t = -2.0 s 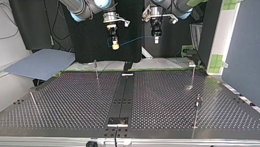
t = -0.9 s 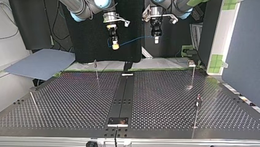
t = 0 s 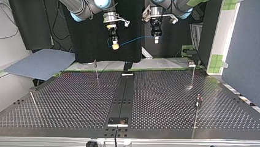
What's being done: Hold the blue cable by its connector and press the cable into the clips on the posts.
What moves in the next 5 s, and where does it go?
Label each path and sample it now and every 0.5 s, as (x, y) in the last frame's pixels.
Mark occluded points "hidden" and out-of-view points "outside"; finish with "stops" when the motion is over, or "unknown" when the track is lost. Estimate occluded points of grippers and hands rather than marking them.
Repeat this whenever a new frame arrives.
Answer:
robot's left gripper: (156, 42) (156, 42) (156, 42) (156, 42) (156, 42) (156, 40) (156, 40) (156, 40) (155, 38) (157, 39) (157, 48)
robot's right gripper: (116, 47) (116, 47) (116, 47) (116, 47) (116, 47) (118, 44) (118, 43) (118, 43) (118, 45) (117, 54) (117, 60)

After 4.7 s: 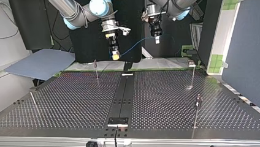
blue cable with connector: (143, 39) (145, 43) (149, 50) (153, 56) (159, 64) (168, 73) (175, 80) (180, 84) (182, 87) (184, 89) (184, 92)
robot's left gripper: (157, 43) (158, 52) (164, 54) (168, 56) (175, 65) (186, 74) (203, 83) (209, 91) (212, 95) (217, 101) (217, 105)
robot's right gripper: (117, 57) (117, 61) (120, 67) (126, 73) (134, 79) (142, 87) (141, 89) (143, 93) (145, 94) (146, 97) (142, 99)

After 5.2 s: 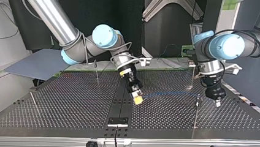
blue cable with connector: (184, 93) (183, 93) (182, 99) (181, 101) (181, 100) (180, 98) (180, 100) stops
robot's left gripper: (218, 105) (214, 107) (217, 113) (220, 118) (220, 117) (215, 113) (213, 107) (205, 94) (206, 87) (209, 90) (203, 88)
robot's right gripper: (140, 99) (138, 100) (133, 103) (129, 110) stops

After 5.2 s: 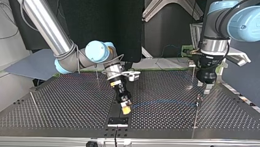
robot's left gripper: (204, 89) (203, 89) (202, 89) (198, 89) (187, 96) (177, 103) (170, 110) (183, 112) (184, 112) (185, 114) (186, 114)

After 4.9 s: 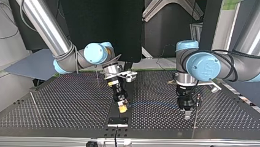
blue cable with connector: (180, 107) (179, 108) (178, 105) (178, 102) (175, 94) (171, 87) (168, 84) (168, 83) (168, 84) (167, 87) (166, 83)
robot's left gripper: (185, 114) (185, 115) (184, 114) (180, 109) (168, 95) (158, 81) (148, 72) (143, 67) (139, 62) (132, 60) (128, 55)
robot's right gripper: (125, 107) (124, 106) (124, 106) (123, 102) (120, 92) (115, 87) (114, 77) (113, 64) (109, 57) (104, 51) (99, 52)

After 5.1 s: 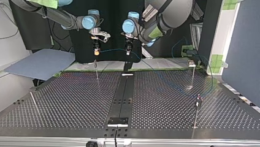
blue cable with connector: (166, 82) (165, 71) (162, 64) (159, 60) (158, 62) (156, 61) (155, 60) (155, 61) stops
robot's left gripper: (128, 54) (124, 50) (119, 49) (113, 50) (112, 49) (110, 54) (104, 61) (104, 65) (104, 64) stops
robot's right gripper: (98, 52) (92, 52) (85, 55) (81, 57) (79, 58) (78, 59) (74, 61) stops

